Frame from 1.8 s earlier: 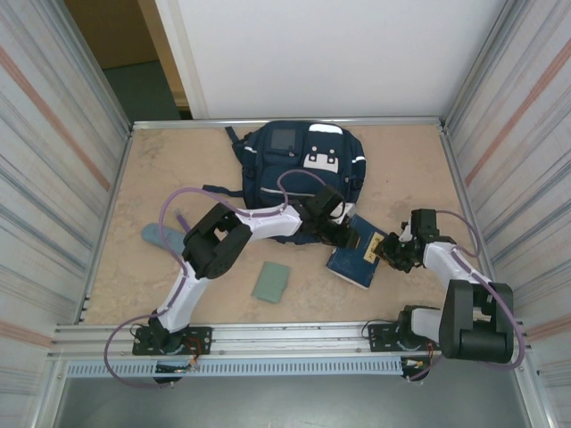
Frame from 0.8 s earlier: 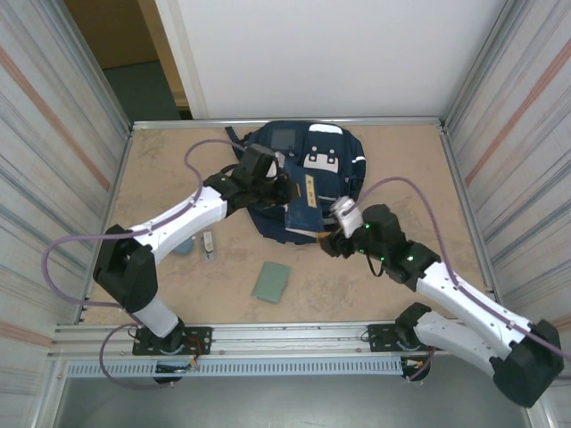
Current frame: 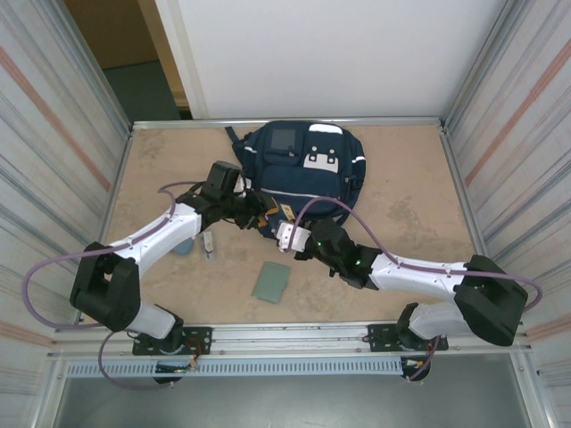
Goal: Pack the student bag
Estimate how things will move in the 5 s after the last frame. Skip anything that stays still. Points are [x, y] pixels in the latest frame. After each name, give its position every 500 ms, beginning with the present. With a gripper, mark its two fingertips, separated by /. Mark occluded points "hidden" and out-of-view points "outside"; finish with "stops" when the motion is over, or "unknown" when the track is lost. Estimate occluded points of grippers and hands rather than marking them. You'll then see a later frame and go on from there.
blue book with yellow label: [282, 216] [294, 196] [344, 163] [328, 186] [304, 211] [294, 224] [297, 217] hidden hidden hidden hidden
robot's left gripper: [273, 216]/[277, 209] [253, 197]/[263, 186] [263, 196]/[275, 189] [268, 198]/[279, 191] [273, 186]/[273, 186] [277, 167]/[277, 167] [282, 156]/[282, 156] stops
robot's right gripper: [286, 225]/[287, 223] [316, 201]/[318, 198] [355, 183]/[358, 181] [342, 199]/[344, 197] [324, 216]/[326, 213] [310, 242]/[309, 239] [304, 211]/[304, 209] [295, 205]/[295, 203] [296, 191]/[296, 189] [293, 173]/[293, 171] [292, 171]/[291, 163]

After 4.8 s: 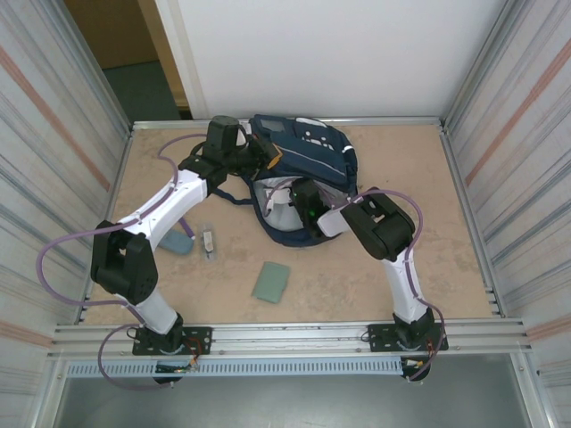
robot's left gripper: [280, 154]/[280, 154] [280, 155]/[280, 155] [280, 158]/[280, 158] [280, 159]/[280, 159] [273, 160]/[273, 160] [277, 161]/[277, 161] [280, 176]/[283, 173] [232, 184]/[241, 175] [231, 181]/[240, 174] [242, 186]/[242, 186] [254, 209]/[255, 209]
robot's right gripper: [290, 171]/[290, 168] [294, 180]/[293, 170] [298, 200]/[295, 187] [293, 189]/[293, 183] [291, 172]/[291, 167] [290, 206]/[291, 198] [281, 241]/[280, 230] [307, 201]/[317, 192] [305, 204]/[318, 199] [291, 224]/[302, 221] [316, 198]/[325, 196]

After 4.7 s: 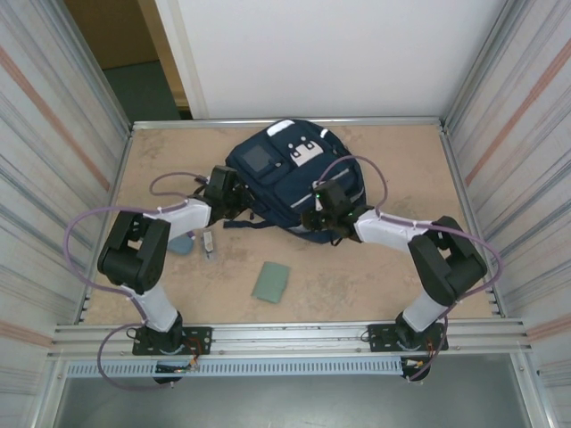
navy blue backpack: [297, 180] [289, 179] [282, 178] [282, 178] [284, 178] [286, 178] [287, 178] [292, 170] [290, 167] [286, 168] [285, 171]
robot's left gripper: [249, 199]/[249, 199] [257, 215]/[257, 214] [264, 217]/[264, 216] [265, 217]/[265, 217] [268, 217]/[268, 217] [270, 217]/[270, 217] [255, 212]/[255, 211] [248, 192]/[252, 188] [234, 189]/[242, 181] [252, 212]/[261, 203] [250, 209]/[250, 208]
robot's right gripper: [306, 214]/[314, 213] [317, 193]/[328, 190] [270, 232]/[283, 228] [267, 223]/[278, 223] [270, 224]/[273, 224] [280, 227]/[281, 226] [306, 225]/[307, 225] [308, 224]/[308, 224] [272, 218]/[273, 218] [257, 223]/[258, 223] [271, 223]/[271, 223]

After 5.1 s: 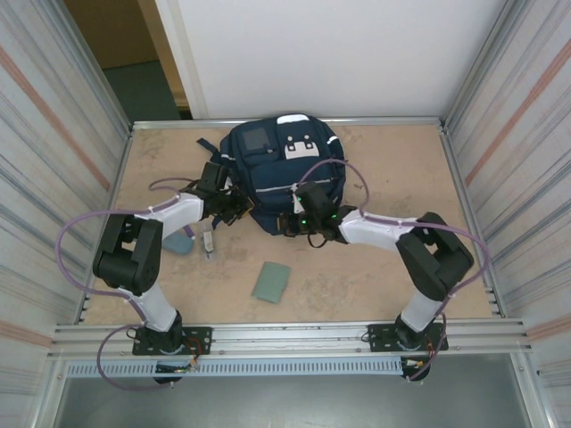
navy blue backpack: [285, 171] [299, 168] [296, 170] [292, 171] [290, 173] [289, 175] [291, 175] [298, 173] stops
robot's left gripper: [249, 207]/[249, 206] [250, 187]/[252, 185] [228, 202]/[237, 193] [237, 214]/[247, 205] [235, 216]/[242, 209] [231, 213]/[231, 212] [235, 195]/[235, 195] [238, 204]/[238, 204] [242, 209]/[246, 207] [246, 192]/[256, 188] [261, 201]/[271, 196]
robot's right gripper: [281, 221]/[282, 221] [300, 223]/[301, 223] [265, 223]/[266, 223] [252, 225]/[253, 225] [249, 229]/[250, 229] [268, 234]/[269, 234] [310, 228]/[310, 228] [334, 210]/[335, 210] [344, 208]/[352, 210] [365, 182]/[378, 183] [355, 194]/[381, 193]

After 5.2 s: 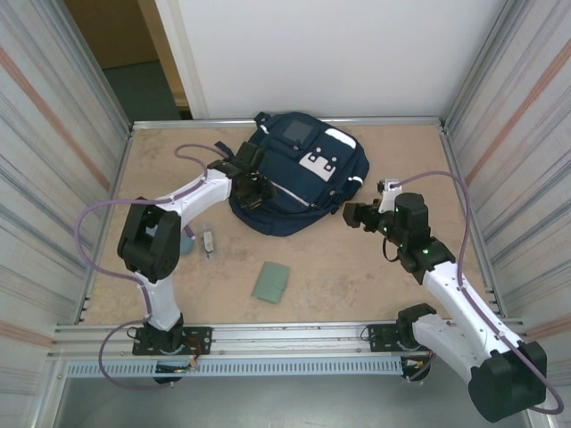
robot's left gripper: [258, 201]/[270, 196] [263, 190]/[263, 190] [263, 181]/[263, 181] [267, 173]/[267, 173] [264, 172]/[264, 172] [262, 173]/[262, 173] [257, 181]/[258, 181] [260, 180]/[260, 180] [263, 178]/[263, 178] [271, 181]/[271, 180] [259, 193]/[263, 188]
robot's right gripper: [348, 201]/[374, 199] [338, 213]/[364, 211] [333, 195]/[352, 193] [326, 192]/[342, 186] [332, 199]/[336, 197] [332, 197]/[332, 197] [323, 210]/[323, 210] [305, 218]/[305, 218] [287, 221]/[287, 221] [270, 217]/[271, 217] [258, 215]/[269, 215]

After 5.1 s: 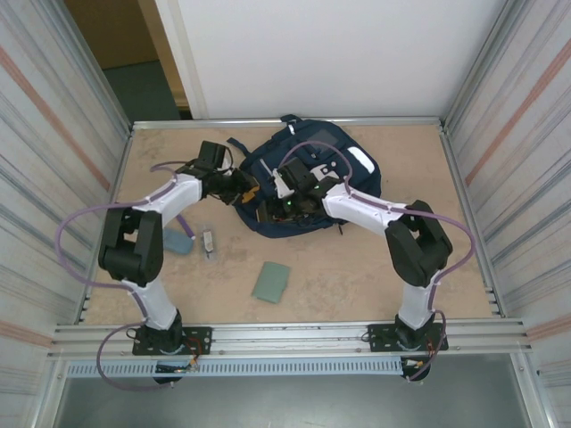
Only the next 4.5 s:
robot's left gripper: [254, 193]/[258, 188] [250, 203]/[255, 198] [247, 205]/[252, 200] [259, 197]/[266, 193] [285, 200]/[293, 200] [279, 208]/[288, 209] [279, 207]/[291, 207] [278, 207]/[283, 207] [267, 202]/[268, 203] [262, 205]/[262, 205]
robot's right gripper: [259, 215]/[271, 214] [279, 197]/[292, 190] [280, 211]/[287, 205] [291, 192]/[291, 192] [298, 186]/[298, 186] [299, 182]/[299, 182] [298, 183]/[298, 183] [297, 184]/[297, 184] [298, 188]/[298, 188] [305, 197]/[305, 197]

